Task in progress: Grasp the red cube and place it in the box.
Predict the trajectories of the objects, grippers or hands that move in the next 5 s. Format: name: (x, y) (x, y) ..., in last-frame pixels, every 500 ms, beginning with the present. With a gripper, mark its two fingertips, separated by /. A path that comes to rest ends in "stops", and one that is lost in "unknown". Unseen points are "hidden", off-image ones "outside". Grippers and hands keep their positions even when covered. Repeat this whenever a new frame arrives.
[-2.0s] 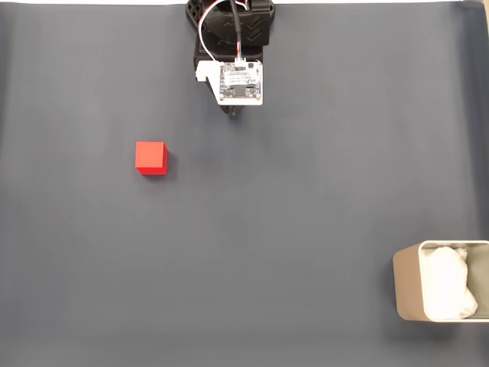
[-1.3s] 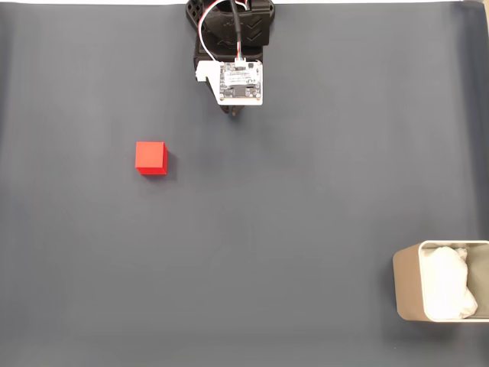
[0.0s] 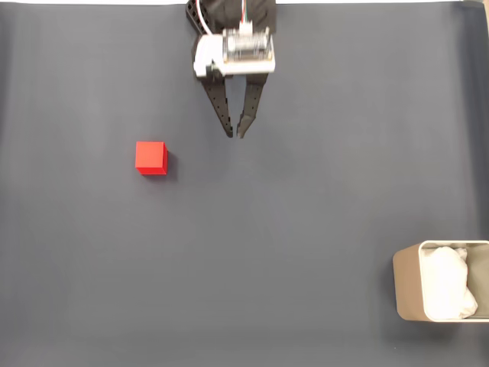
black robot gripper: (231, 137)/(241, 138) (204, 133)/(214, 136) (179, 130)/(189, 136) (158, 132)/(177, 144) (138, 135)/(164, 153) (122, 138)/(156, 160) (122, 141)/(161, 165) (122, 145)/(167, 170) (123, 148)/(175, 174) (132, 152)/(186, 174) (136, 154)/(190, 174)

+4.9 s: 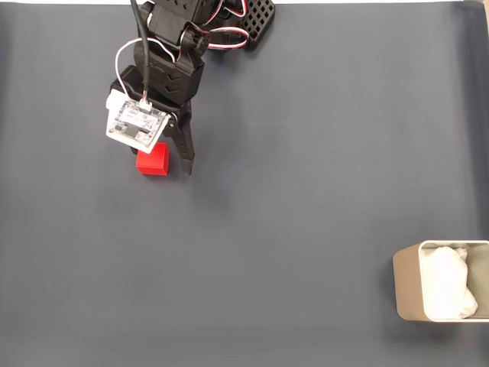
red cube: (153, 159) (157, 161) (160, 161) (162, 162) (165, 175) (169, 192) (173, 208) (270, 236) (373, 231) (423, 253) (443, 262)
black robot gripper: (135, 154)/(189, 174) (140, 155)/(194, 174) (145, 154)/(199, 173) (147, 155)/(186, 172) (150, 169)/(185, 184) (153, 187)/(189, 200) (156, 205)/(193, 216) (250, 237)/(293, 232) (351, 239)/(393, 219) (401, 262)/(441, 239) (423, 272)/(459, 247)

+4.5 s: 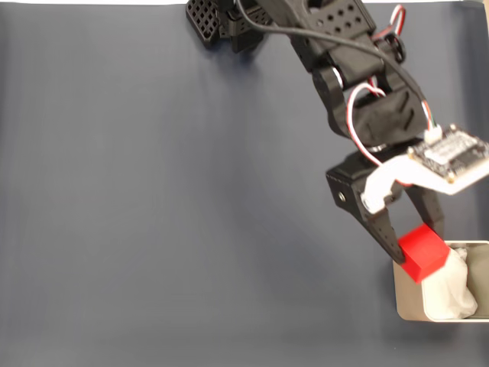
red cube: (423, 253) (443, 262) (464, 271) (476, 276) (476, 277) (476, 278) (455, 279) (435, 279) stops
black robot gripper: (401, 262)/(441, 239) (423, 272)/(459, 247) (445, 282)/(477, 256) (458, 288)/(487, 262) (458, 289)/(487, 263) (458, 290)/(487, 264) (453, 291)/(487, 259) (452, 293)/(487, 254) (457, 295)/(487, 255) (412, 272)/(437, 241) (334, 232)/(352, 215)

